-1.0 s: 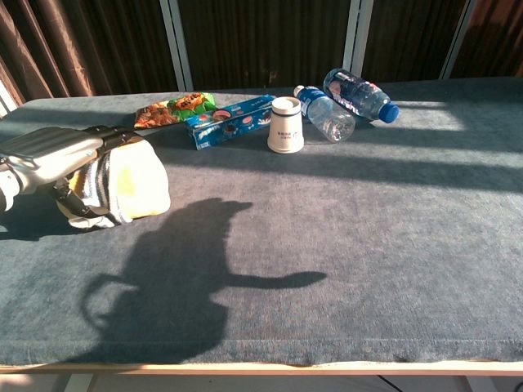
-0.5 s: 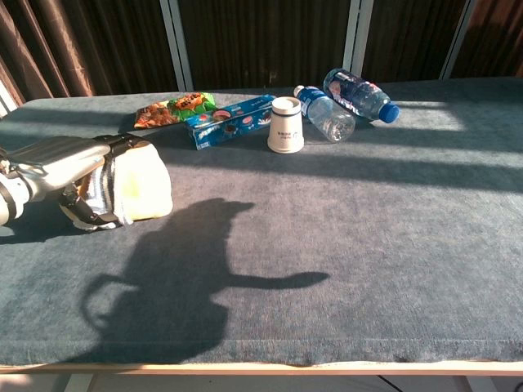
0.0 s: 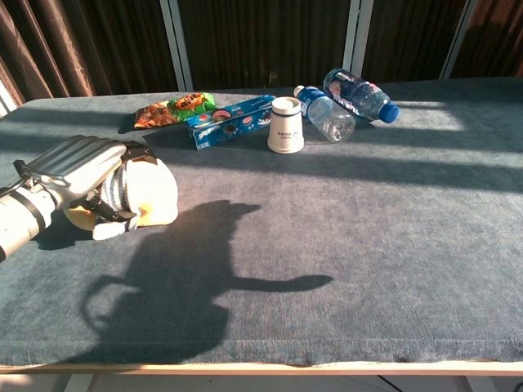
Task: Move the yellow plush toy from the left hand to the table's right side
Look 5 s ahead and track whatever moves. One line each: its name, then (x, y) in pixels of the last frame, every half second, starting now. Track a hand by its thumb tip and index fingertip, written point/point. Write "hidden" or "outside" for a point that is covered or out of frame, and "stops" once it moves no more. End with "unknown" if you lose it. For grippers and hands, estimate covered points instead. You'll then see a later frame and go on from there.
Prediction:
yellow plush toy with striped shirt: (122, 195) (158, 185) (256, 201) (266, 218) (257, 211) (253, 218) (253, 220) (253, 220) (258, 213) (284, 176) (389, 147)
left robot hand: (134, 216)/(155, 162) (172, 203)/(194, 145) (271, 220)/(294, 148) (279, 244)/(316, 144) (247, 229)/(281, 137) (140, 201)/(175, 113) outside outside outside outside outside
right robot hand: outside outside outside outside outside outside (521, 229)/(468, 142) (375, 258)/(330, 160) (295, 257)/(263, 161) (306, 212)/(292, 129) (401, 178)/(394, 105)

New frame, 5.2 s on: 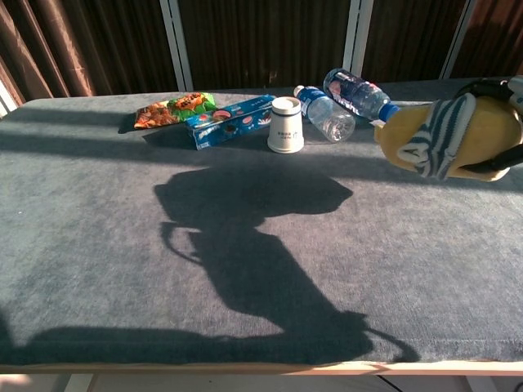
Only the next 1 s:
yellow plush toy with striped shirt: (451, 137) (480, 163) (481, 180)
right robot hand: (461, 167)/(455, 96) (495, 196)/(478, 113) outside

